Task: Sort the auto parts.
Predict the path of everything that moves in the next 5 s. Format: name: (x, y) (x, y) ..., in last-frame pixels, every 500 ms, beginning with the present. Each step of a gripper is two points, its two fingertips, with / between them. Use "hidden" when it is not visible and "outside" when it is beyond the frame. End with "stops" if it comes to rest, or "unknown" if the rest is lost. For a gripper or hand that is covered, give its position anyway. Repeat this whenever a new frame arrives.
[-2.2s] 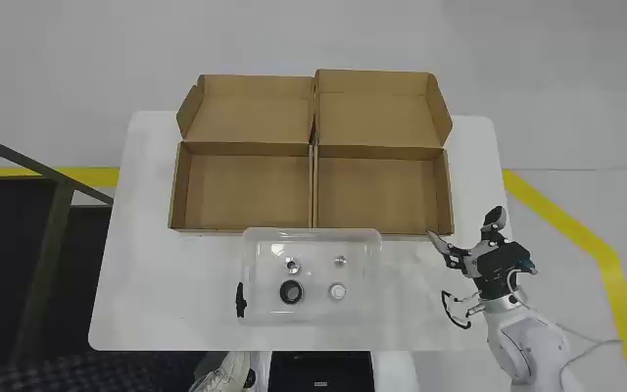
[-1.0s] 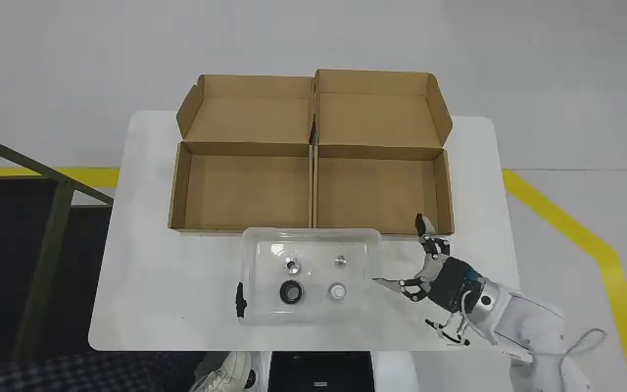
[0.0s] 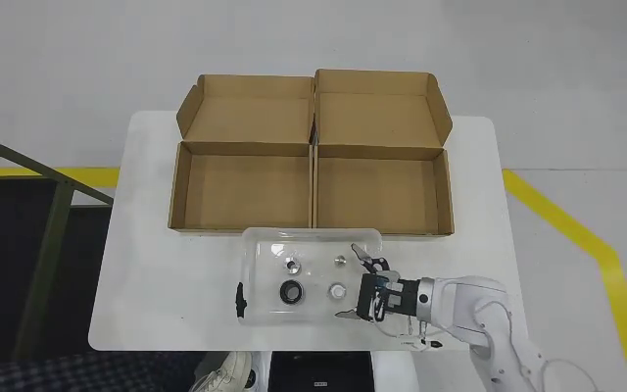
white dropper bottle: (337, 291) (337, 291) (337, 291) (337, 290) (336, 285) (337, 263) (339, 224) (336, 208) (334, 192) (336, 183) (339, 181)
robot's right gripper: (336, 317)/(350, 247) (335, 309)/(347, 252) (331, 309)/(338, 265) (330, 300)/(332, 279) (326, 294)/(329, 272) (323, 275)/(328, 252) (340, 228)/(348, 206) (347, 208)/(356, 188) (328, 196)/(341, 178) (329, 183)/(343, 169) (329, 183)/(342, 170)

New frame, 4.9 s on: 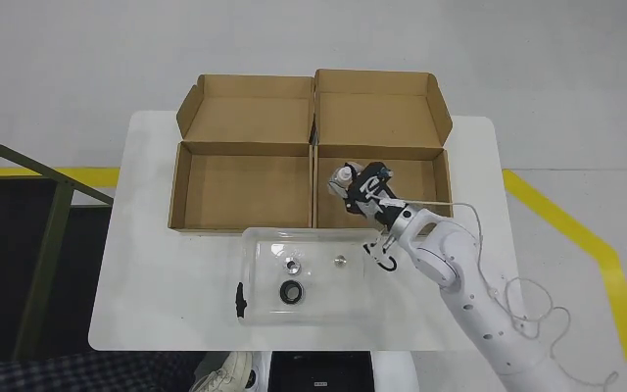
small silver-topped part: (340, 262) (340, 262) (340, 262) (340, 262) hidden (340, 262) hidden hidden hidden (320, 264) (320, 254)
robot's right gripper: (331, 181)/(344, 168) (327, 185)/(339, 172) (316, 200)/(355, 163) (312, 231)/(349, 176) (314, 286)/(337, 219) (323, 303)/(339, 237) (326, 288)/(340, 243) (330, 273)/(338, 249) (334, 263)/(336, 256) (318, 267)/(320, 260) (305, 261)/(308, 252)

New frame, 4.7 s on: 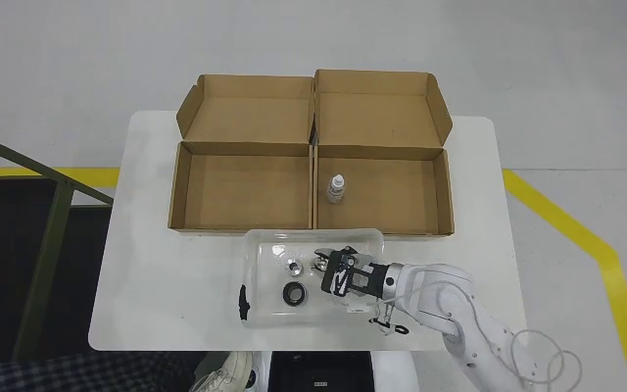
small silver-topped part: (320, 264) (319, 247) (319, 231) (327, 219) (337, 208) (355, 196) (373, 188) (371, 189) (367, 191) stops
robot's right gripper: (313, 264)/(315, 256) (303, 256)/(306, 248) (317, 232)/(320, 223) (333, 219)/(337, 209) (341, 209)/(346, 200) (354, 195)/(359, 188) (368, 188)/(373, 182) (364, 188)/(369, 183) (360, 189)/(365, 184) (354, 194)/(363, 182) (348, 195)/(365, 172)

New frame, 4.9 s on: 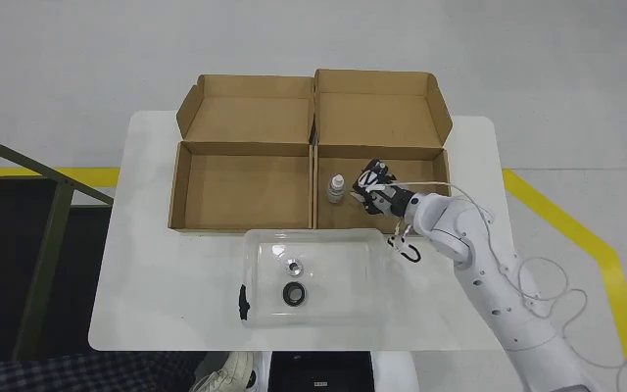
silver metal bushing: (295, 268) (295, 268) (295, 268) (295, 268) (295, 268) (295, 268) hidden hidden (281, 264) (278, 249) (302, 219)
robot's right gripper: (349, 194)/(365, 173) (336, 216)/(354, 185) (306, 263)/(317, 227) (297, 276)/(305, 241) (302, 275)/(308, 243) (297, 277)/(301, 246) (289, 282)/(292, 251) (287, 273)/(288, 258) (275, 275)/(276, 258) (268, 254)/(272, 235) (292, 226)/(299, 206)

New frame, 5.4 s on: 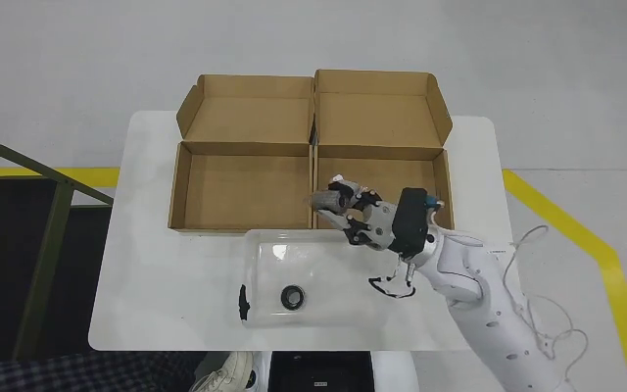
silver metal bushing: (328, 201) (345, 189) (341, 186) (316, 190) (299, 195) (288, 201) hidden hidden hidden hidden hidden
robot's right gripper: (321, 206)/(328, 188) (340, 194)/(348, 177) (333, 191)/(343, 174) (307, 194)/(317, 178) (284, 198)/(293, 182) (281, 202)/(288, 187) (280, 209)/(286, 194) (282, 209)/(287, 195) (282, 211)/(288, 194) (281, 213)/(288, 194) (269, 216)/(275, 193)

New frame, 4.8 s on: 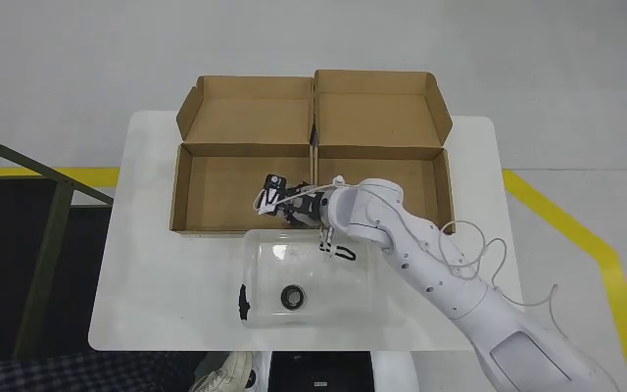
black ring bearing: (293, 298) (293, 298) (293, 298) (293, 298) (293, 298) (292, 298) (288, 296) (282, 291) (280, 276) (288, 252) (296, 229)
robot's right gripper: (274, 211)/(281, 191) (266, 249)/(271, 221) (290, 286)/(292, 253) (307, 298)/(309, 264) (303, 309)/(303, 275) (292, 321)/(290, 274) (285, 309)/(283, 282) (280, 303)/(279, 276) (276, 290)/(277, 261) (275, 265)/(280, 234) (288, 243)/(295, 212)

